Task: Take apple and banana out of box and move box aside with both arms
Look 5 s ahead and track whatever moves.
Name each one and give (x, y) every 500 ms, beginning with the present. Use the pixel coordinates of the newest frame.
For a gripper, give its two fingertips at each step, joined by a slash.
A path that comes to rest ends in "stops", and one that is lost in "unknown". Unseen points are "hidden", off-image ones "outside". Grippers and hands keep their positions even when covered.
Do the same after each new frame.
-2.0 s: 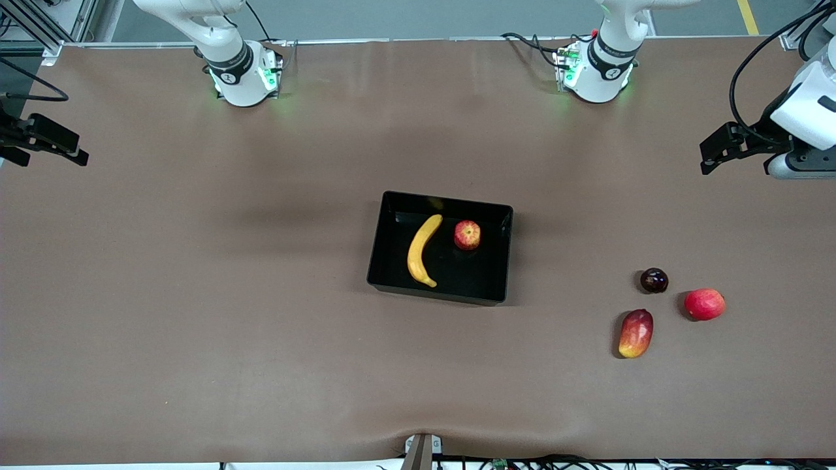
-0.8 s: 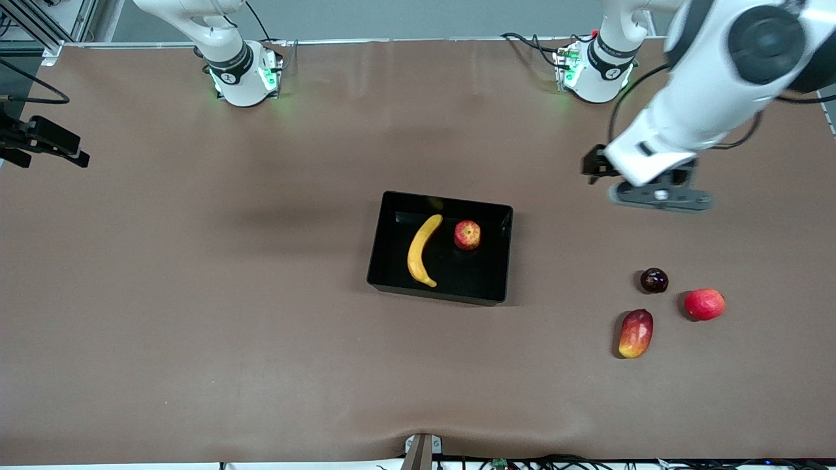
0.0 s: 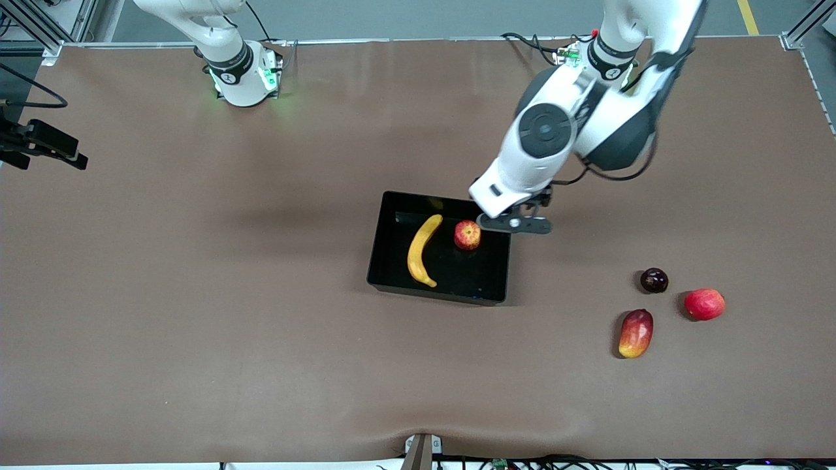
red-yellow apple: (466, 235) (466, 235) (466, 235) (466, 235) (473, 238) (503, 251) (577, 276) (641, 306) (668, 328) (674, 337) (675, 343)
robot's left gripper: (484, 201)/(525, 205) (458, 213)/(495, 215) (451, 223)/(486, 225) (450, 230)/(480, 232) (450, 238)/(475, 239) (484, 240)/(513, 239) (565, 267)/(596, 266) (629, 301)/(658, 304) (656, 321)/(686, 327) (666, 336)/(695, 343) (665, 338)/(700, 346)

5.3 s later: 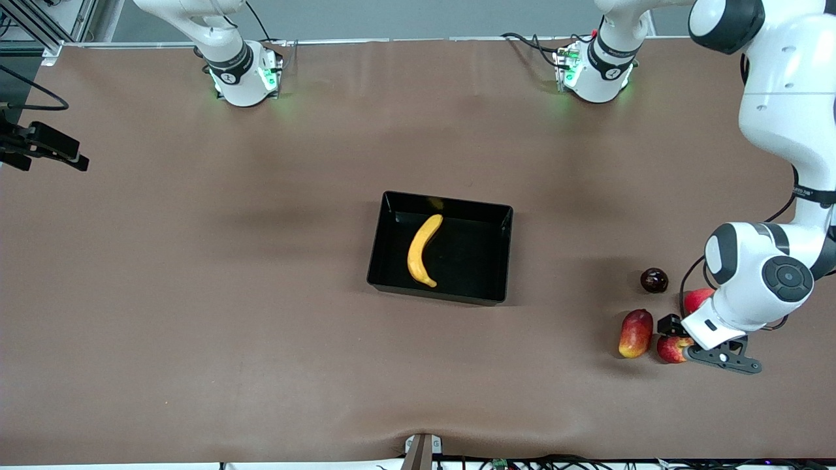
yellow banana: (422, 251) (422, 251) (422, 251) (422, 251) (423, 252) (425, 254) (428, 257) (446, 266) (498, 283) (545, 288) (575, 289)
robot's left gripper: (666, 338)/(707, 348) (610, 308)/(652, 318) (487, 261)/(527, 268) (416, 230)/(453, 236) (406, 233)/(439, 240) (409, 236)/(429, 240) (407, 241)/(421, 242) (421, 244)/(437, 245) (479, 256)/(496, 259) (531, 257)/(547, 263) (568, 256)/(583, 264)
robot's right gripper: (32, 166)/(85, 166) (31, 166)/(84, 166) (30, 166)/(83, 166) (30, 166)/(83, 166) (33, 169)/(86, 169) (55, 196)/(104, 196) (67, 206)/(114, 207) (117, 216)/(161, 215) (219, 231)/(260, 237) (299, 243)/(337, 253) (354, 239)/(388, 250)

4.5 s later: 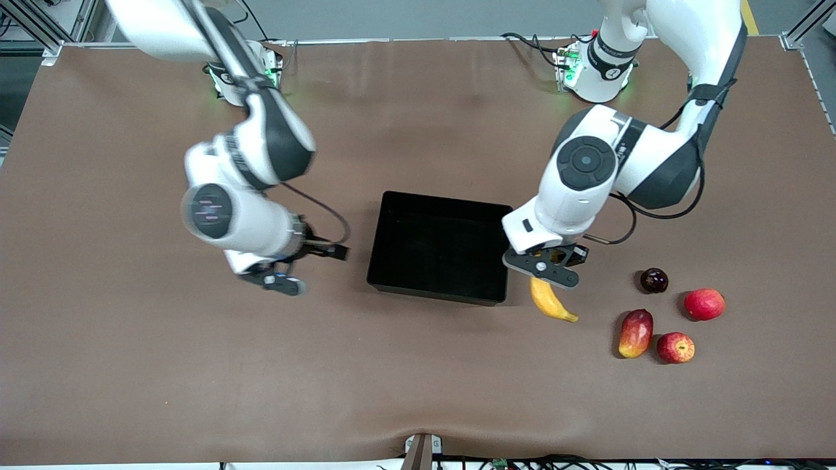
yellow banana: (547, 289) (576, 289) (584, 293) (597, 299) stops
black box: (440, 248) (440, 248) (440, 248) (428, 252) (389, 255) (301, 264) (219, 254) (179, 248) stops
robot's left gripper: (532, 257)/(549, 263) (569, 256)/(584, 264) (583, 265)/(595, 275) (593, 274)/(604, 284) (602, 279)/(613, 289) (595, 278)/(613, 296) (586, 272)/(622, 292) (609, 261)/(653, 271) (646, 256)/(698, 255) (676, 226)/(734, 220) (670, 190)/(730, 186)
robot's right gripper: (303, 243)/(340, 253) (355, 239)/(388, 250) (375, 231)/(394, 235) (369, 242)/(371, 242) (326, 239)/(328, 239) (232, 250)/(234, 251) (149, 246)/(151, 246) (111, 245)/(113, 245) (122, 241)/(124, 241) (113, 246)/(128, 246) (64, 284)/(105, 280)

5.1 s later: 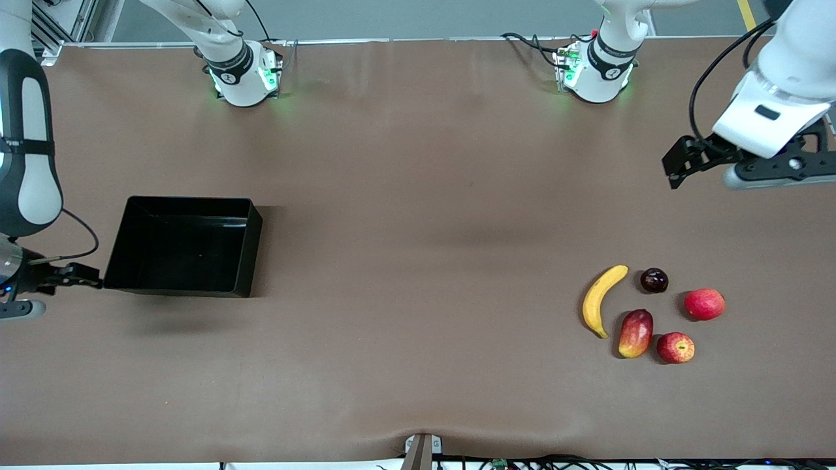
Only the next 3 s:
robot's left gripper: (674, 185)/(734, 180) (702, 161)/(763, 158) (718, 157)/(781, 155) (720, 159)/(782, 156) (730, 160)/(792, 156) (730, 160)/(791, 155) (722, 157)/(782, 154)
robot's right gripper: (53, 291)/(97, 285) (42, 315)/(96, 302) (24, 242)/(82, 234) (30, 153)/(88, 150) (44, 139)/(99, 136) (29, 151)/(86, 148) (31, 156)/(87, 154)

